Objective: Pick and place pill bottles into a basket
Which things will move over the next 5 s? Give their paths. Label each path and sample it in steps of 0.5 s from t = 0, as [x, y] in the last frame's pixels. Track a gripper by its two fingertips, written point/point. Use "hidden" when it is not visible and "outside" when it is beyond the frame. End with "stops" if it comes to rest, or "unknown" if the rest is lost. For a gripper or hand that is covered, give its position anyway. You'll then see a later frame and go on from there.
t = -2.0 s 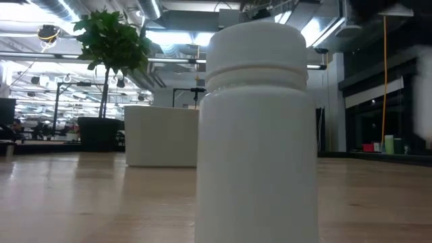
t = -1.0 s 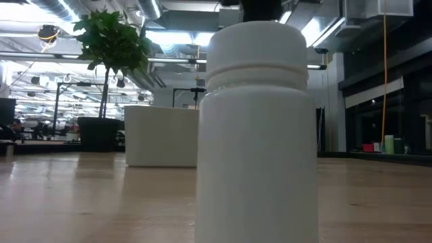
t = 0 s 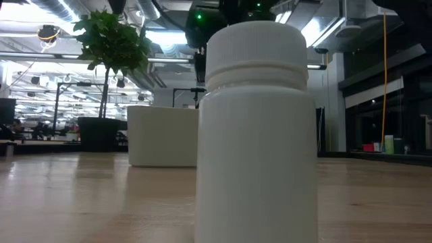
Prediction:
white pill bottle: [257, 140] [257, 140] [257, 140] [257, 140] [257, 140] [257, 140] [256, 140] [255, 140] [254, 140] [250, 139] [255, 123]
robot's left gripper: [118, 15]/outside [123, 13]/outside [126, 12]/outside [132, 3]/outside [179, 5]/outside outside outside outside [288, 60]/outside [283, 137]/[255, 83] [284, 126]/[280, 84]
robot's right gripper: [236, 132]/[234, 135] [238, 125]/[235, 133] [248, 49]/[244, 64] outside outside outside outside outside outside outside outside

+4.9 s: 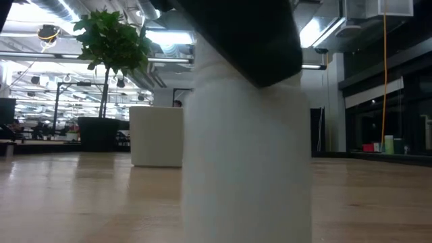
white pill bottle: [247, 137] [285, 66] [249, 39] [233, 68] [217, 97] hidden hidden hidden hidden hidden hidden
robot's left gripper: [284, 131]/[275, 75] [310, 64]/[319, 35] [266, 40]/[268, 31] [224, 55]/[221, 53] [220, 96]/[217, 98] [227, 107]/[226, 109] [227, 127]/[228, 129] [220, 116]/[222, 116] [219, 115]/[220, 116] [220, 128]/[221, 129] [223, 127]/[226, 128]

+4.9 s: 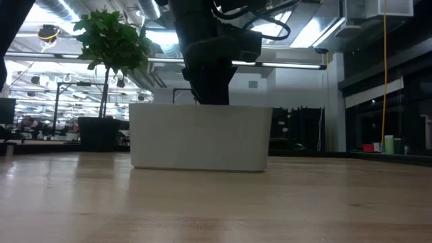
robot's left gripper: [222, 127]/[226, 128] [236, 88]/[242, 82] outside outside outside outside outside outside [69, 20]/[76, 8] [92, 44]/[97, 30] [96, 70]/[81, 48]
robot's right gripper: outside outside outside outside outside outside outside outside/[365, 11] outside/[353, 26] [364, 20]/[340, 54] [364, 23]/[340, 53]

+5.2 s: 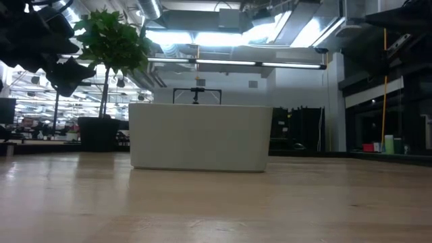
robot's left gripper: [95, 74]/[78, 52] [106, 49]/[88, 24] [120, 68]/[115, 50] [122, 73]/[120, 57] [122, 75]/[119, 59] [121, 83]/[117, 66] [121, 69]/[109, 64] stops
robot's right gripper: [364, 22]/[340, 53] [363, 24]/[340, 54] [347, 37]/[334, 63] [334, 51]/[330, 71] [333, 60]/[330, 79] [331, 69]/[328, 86] [331, 68]/[328, 85] [331, 68]/[328, 85] [352, 56]/[331, 73] stops

